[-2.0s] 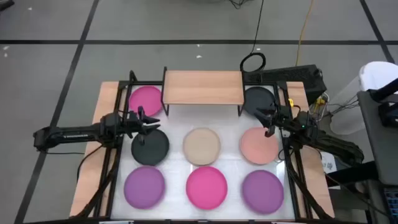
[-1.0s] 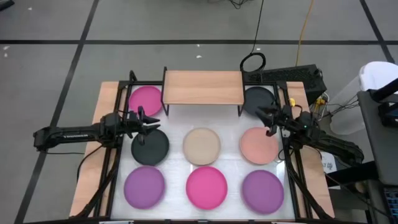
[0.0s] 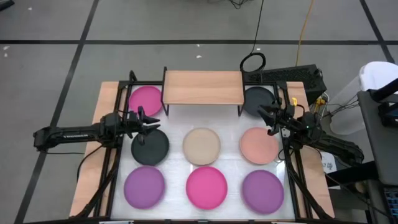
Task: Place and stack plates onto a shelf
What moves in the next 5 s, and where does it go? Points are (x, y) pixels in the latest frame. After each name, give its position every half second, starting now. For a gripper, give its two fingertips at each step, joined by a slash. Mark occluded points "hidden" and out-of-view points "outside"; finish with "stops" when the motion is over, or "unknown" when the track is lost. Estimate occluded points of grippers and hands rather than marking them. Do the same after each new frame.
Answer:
robot's right gripper: (256, 111)/(257, 106) (248, 112)/(250, 108) (247, 114)/(250, 110) (253, 113)/(256, 110) (253, 116)/(256, 112) (251, 114)/(254, 111) (249, 117)/(252, 113) (252, 120)/(255, 116) (252, 117)/(254, 115) (251, 116)/(251, 115) (252, 101)/(252, 101)

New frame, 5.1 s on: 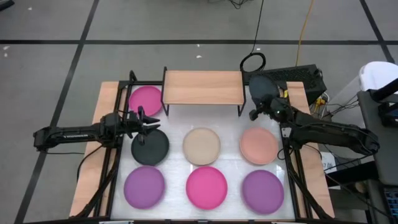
black plate: (264, 91) (257, 68) (228, 73) (221, 83) (223, 83) stops
robot's left gripper: (160, 121)/(161, 126) (160, 121)/(161, 126) (160, 121)/(161, 126) (160, 121)/(161, 126) (160, 121)/(161, 126) (160, 121)/(161, 126) (160, 121)/(160, 125) (160, 121)/(160, 125) (159, 118)/(160, 123) (154, 114)/(156, 118) (151, 115)/(154, 118)
robot's right gripper: (252, 97)/(252, 97) (246, 82)/(246, 82) (221, 90)/(221, 90) (214, 100)/(214, 100) (216, 101)/(216, 101) (215, 100)/(215, 100) (215, 102)/(215, 101) (211, 104)/(212, 98) (218, 108)/(218, 101) (225, 134)/(224, 127) (230, 144)/(229, 137)

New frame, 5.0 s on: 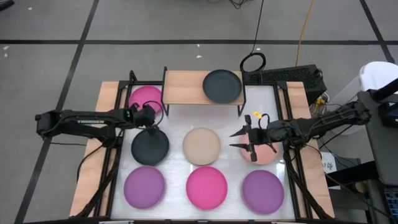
magenta plate: (146, 101) (146, 101) (146, 101) (146, 102) (145, 102) (150, 92) (161, 75) (185, 73) (213, 73) (222, 83) (224, 86)
robot's left gripper: (151, 115)/(154, 118) (149, 114)/(151, 117) (147, 113)/(152, 118) (148, 114)/(152, 119) (152, 117)/(152, 117) (150, 104)/(150, 104) (163, 90)/(163, 90) (192, 90)/(193, 91) (211, 92)/(211, 92) (217, 97)/(217, 99) (217, 93)/(216, 99)
robot's right gripper: (230, 144)/(229, 137) (235, 141)/(234, 134) (236, 142)/(235, 135) (236, 142)/(235, 135) (236, 141)/(235, 134) (236, 141)/(236, 134) (236, 141)/(236, 134) (238, 139)/(238, 132) (246, 138)/(245, 130) stops

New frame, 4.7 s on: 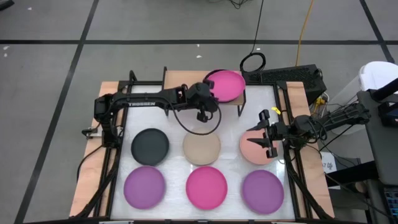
peach plate: (259, 146) (259, 146) (259, 146) (259, 146) (259, 146) (258, 146) (258, 146) (258, 146) (257, 146) (257, 142) (249, 138)
robot's left gripper: (218, 98)/(217, 100) (214, 89)/(214, 97) (196, 89)/(198, 96) (177, 117)/(179, 122) (174, 120)/(176, 125) (165, 116)/(167, 121) stops
robot's right gripper: (247, 139)/(246, 131) (247, 139)/(246, 132) (245, 142)/(244, 135) (237, 140)/(238, 134) (240, 150)/(242, 144) (240, 152)/(242, 147) (240, 152)/(242, 147) (240, 151)/(242, 146) (240, 155)/(242, 149) (242, 154)/(244, 149) (241, 152)/(241, 152)

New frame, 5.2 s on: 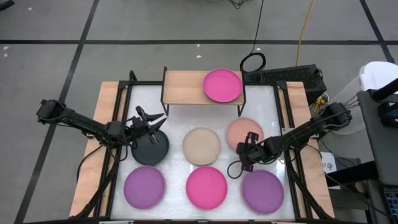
peach plate: (244, 135) (235, 142) (227, 131) (239, 89) (233, 76) (222, 74) (223, 81) stops
robot's left gripper: (164, 114)/(166, 118) (164, 114)/(166, 118) (164, 114)/(166, 118) (164, 114)/(166, 118) (164, 114)/(166, 118) (164, 114)/(166, 118) (164, 114)/(166, 118) (164, 114)/(167, 119) (173, 126)/(175, 130) (186, 144)/(185, 148) (188, 159)/(186, 162)
robot's right gripper: (241, 152)/(241, 152) (236, 158)/(236, 158) (232, 154)/(232, 154) (235, 109)/(235, 109) (224, 89)/(224, 89) (215, 93)/(215, 93) (215, 96)/(217, 93) (218, 103)/(220, 97) (229, 127)/(230, 120) (231, 137)/(231, 131) (234, 140)/(234, 133)

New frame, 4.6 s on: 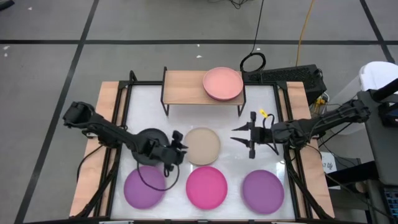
beige plate: (201, 146) (201, 146) (201, 146) (201, 146) (204, 130) (211, 103) (222, 79) (223, 77) (223, 81) stops
robot's left gripper: (188, 149)/(187, 153) (188, 158)/(186, 161) (188, 154)/(186, 158) (189, 153)/(187, 157) (190, 148)/(190, 149) (201, 115)/(201, 115) (210, 93)/(210, 94) (214, 88)/(213, 91) (210, 81)/(209, 89) (184, 83)/(186, 94) (172, 114)/(173, 120)
robot's right gripper: (231, 137)/(231, 131) (234, 140)/(234, 134) (234, 140)/(234, 134) (234, 140)/(234, 134) (234, 140)/(234, 133) (239, 134)/(240, 127) (240, 134)/(240, 127) (240, 134)/(240, 127) (240, 134)/(240, 127) (240, 137)/(240, 130) (241, 146)/(240, 140)

